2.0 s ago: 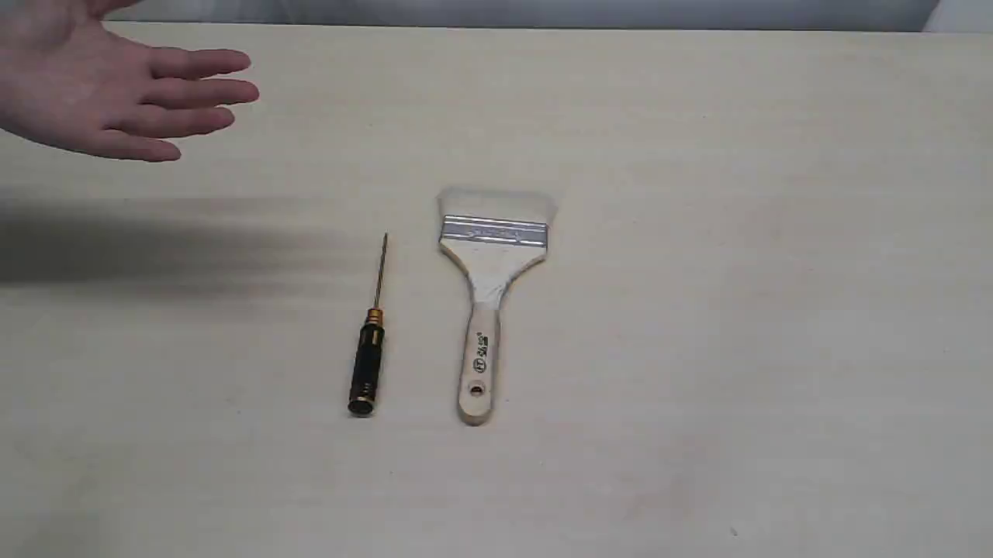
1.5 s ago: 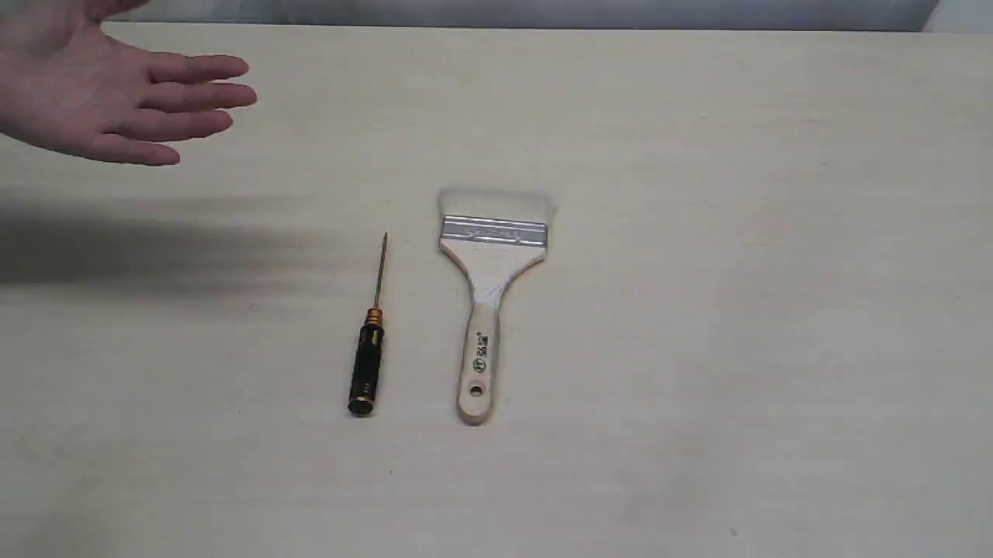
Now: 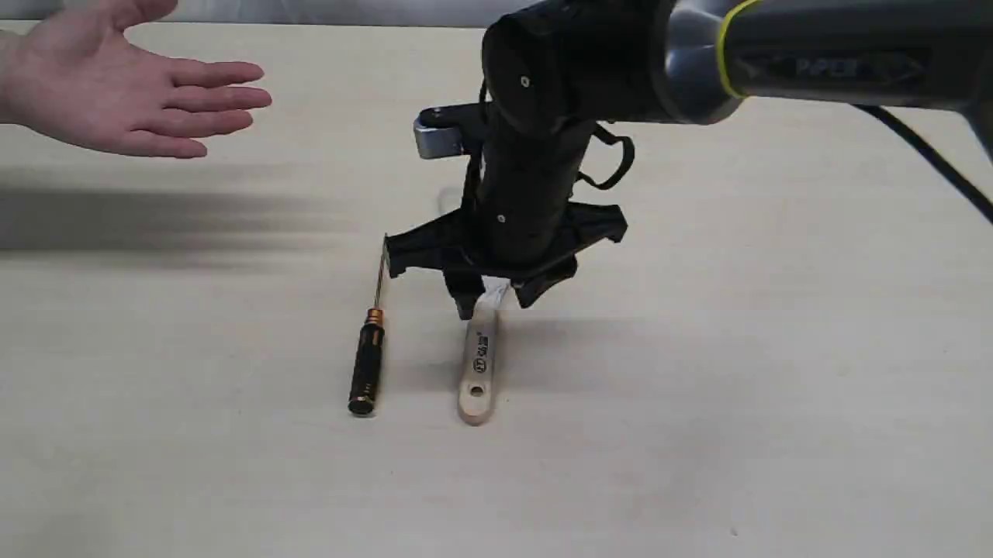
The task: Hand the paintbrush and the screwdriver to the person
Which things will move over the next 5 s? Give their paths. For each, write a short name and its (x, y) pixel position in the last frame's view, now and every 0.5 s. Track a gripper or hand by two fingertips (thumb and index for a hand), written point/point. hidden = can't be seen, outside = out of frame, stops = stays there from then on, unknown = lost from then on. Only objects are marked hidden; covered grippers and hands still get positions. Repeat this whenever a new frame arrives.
wide paintbrush with wooden handle: (490, 287) (488, 286) (486, 285) (423, 189) (268, 76) (164, 88) (152, 116) hidden hidden hidden hidden
black and gold screwdriver: (371, 335) (371, 335) (371, 335) (371, 335) (371, 335) (371, 335) (371, 335) (371, 335) (371, 335) (371, 335) (304, 366)
human hand: (175, 3)/(262, 71) (173, 22)/(259, 91) (170, 42)/(256, 111) (166, 76)/(254, 140) (184, 96)/(267, 151) (199, 93)/(279, 150) (194, 96)/(278, 160) outside outside (183, 0)/(292, 59) (214, 5)/(282, 79)
robot's right gripper: (463, 307)/(523, 297) (458, 313)/(516, 307) (471, 295)/(514, 290) (432, 254)/(476, 250) (268, 49)/(320, 50) (149, 154)/(208, 140) (284, 105)/(334, 86) (348, 217)/(407, 193) (340, 321)/(397, 297) (341, 359)/(396, 339) (360, 354)/(383, 344)

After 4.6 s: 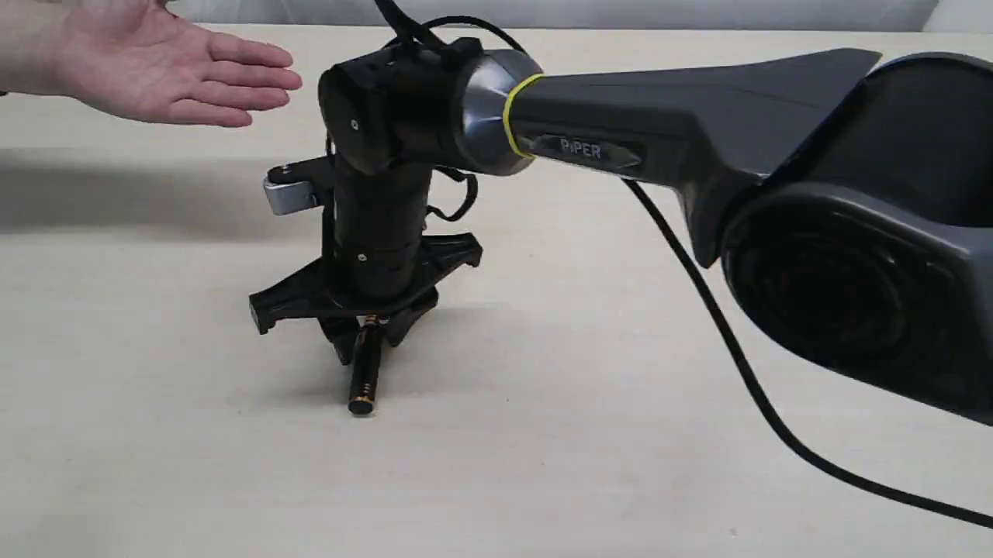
black and gold screwdriver: (371, 335) (272, 381) (152, 211) (96, 112) (64, 169) hidden hidden hidden hidden hidden hidden
human hand: (183, 0)/(292, 59) (216, 7)/(280, 85) (204, 38)/(280, 114) (173, 78)/(226, 146) (139, 115)/(132, 181) outside outside outside outside outside outside
robot's right gripper: (345, 358)/(396, 341) (346, 385)/(370, 375) (28, 199)/(65, 183) (188, 127)/(228, 104) (223, 18)/(234, 13) outside outside outside outside outside outside

